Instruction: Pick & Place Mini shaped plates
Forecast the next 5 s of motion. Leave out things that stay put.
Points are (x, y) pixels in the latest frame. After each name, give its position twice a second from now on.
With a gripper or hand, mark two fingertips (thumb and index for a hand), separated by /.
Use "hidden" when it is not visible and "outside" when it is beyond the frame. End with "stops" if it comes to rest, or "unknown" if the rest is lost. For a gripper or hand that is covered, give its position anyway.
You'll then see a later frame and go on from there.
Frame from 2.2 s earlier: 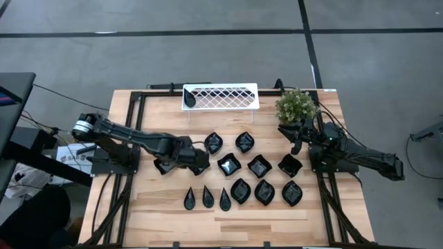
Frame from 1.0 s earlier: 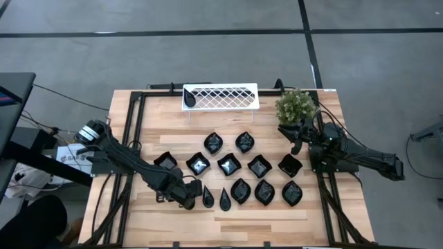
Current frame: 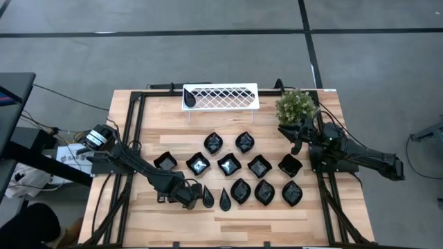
black teardrop mini plate: (190, 199) (190, 199) (190, 199) (191, 198) (194, 195) (196, 189) (201, 172) (205, 156) (210, 145) (216, 129) (216, 119)
robot's left gripper: (182, 199)/(189, 198) (184, 199)/(188, 199) (186, 199)/(186, 199) (185, 200)/(185, 200) (187, 196)/(187, 196) (188, 194)/(188, 194) (197, 173)/(197, 173) (200, 157)/(200, 157) (206, 147)/(206, 147) (213, 129)/(213, 129) (212, 119)/(212, 119)

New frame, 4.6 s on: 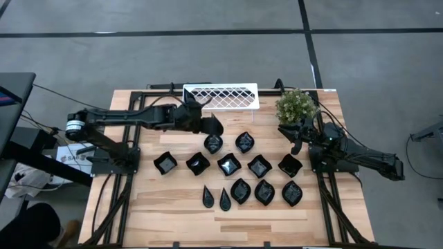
black teardrop mini plate: (217, 126) (216, 118) (209, 104) (195, 98) (191, 95) stops
human hand: outside outside (26, 229)/(37, 229) (21, 245)/(35, 239) (15, 242)/(26, 240) (9, 240)/(19, 242) (7, 240)/(16, 243) outside outside outside outside
robot's left gripper: (213, 126)/(213, 126) (212, 118)/(212, 118) (206, 104)/(206, 104) (188, 101)/(188, 101) (183, 96)/(183, 96) (188, 93)/(188, 93) (184, 97)/(184, 97) stops

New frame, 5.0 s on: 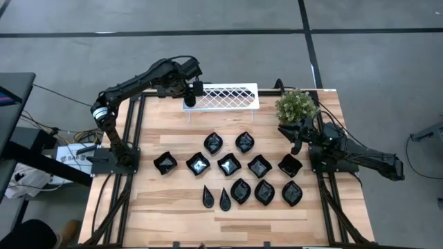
human hand: outside outside outside outside (46, 232)/(57, 235) (57, 223)/(70, 225) (66, 219)/(78, 222) outside outside outside outside
robot's left gripper: (184, 97)/(184, 97) (182, 95)/(184, 95) (183, 97)/(186, 97) (186, 100)/(189, 100) (197, 121)/(200, 122) (203, 132)/(206, 132) (210, 136)/(213, 137) (215, 152)/(218, 152) (217, 196)/(221, 196) (211, 206)/(215, 206) (201, 197)/(209, 195)

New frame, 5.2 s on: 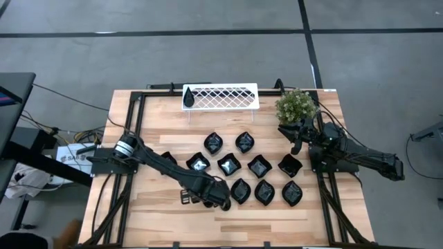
black teardrop mini plate: (208, 198) (208, 198) (208, 198) (208, 198) (209, 197) (210, 196) (209, 202) (205, 163) (194, 111) (190, 100) (188, 94)
robot's left gripper: (202, 197)/(211, 196) (197, 198)/(206, 197) (198, 196)/(204, 195) (202, 195)/(207, 194) (204, 194)/(206, 194) (204, 196)/(204, 196) (203, 200)/(203, 200) (204, 162)/(204, 162) (189, 110)/(189, 110) (179, 89)/(179, 89) (187, 90)/(187, 90)

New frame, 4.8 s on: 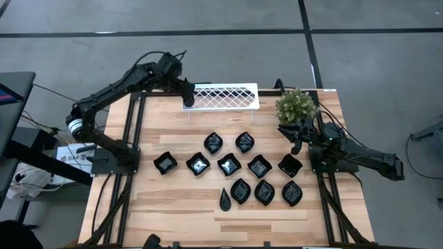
robot's left gripper: (183, 87)/(183, 87) (187, 90)/(187, 90) (184, 88)/(184, 88) (185, 91)/(185, 91) (187, 93)/(187, 93) (186, 94)/(186, 94) (185, 93)/(186, 93) (185, 94)/(188, 95) (192, 103)/(195, 103) (201, 126)/(204, 126) (214, 154)/(217, 154)

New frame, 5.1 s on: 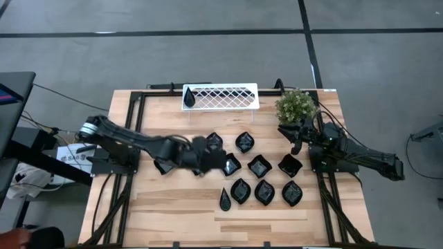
robot's left gripper: (218, 162)/(221, 162) (231, 190)/(234, 190) (231, 193)/(234, 193) (227, 192)/(231, 192) (225, 198)/(228, 198) (220, 197)/(226, 196) (219, 196)/(225, 196) stops

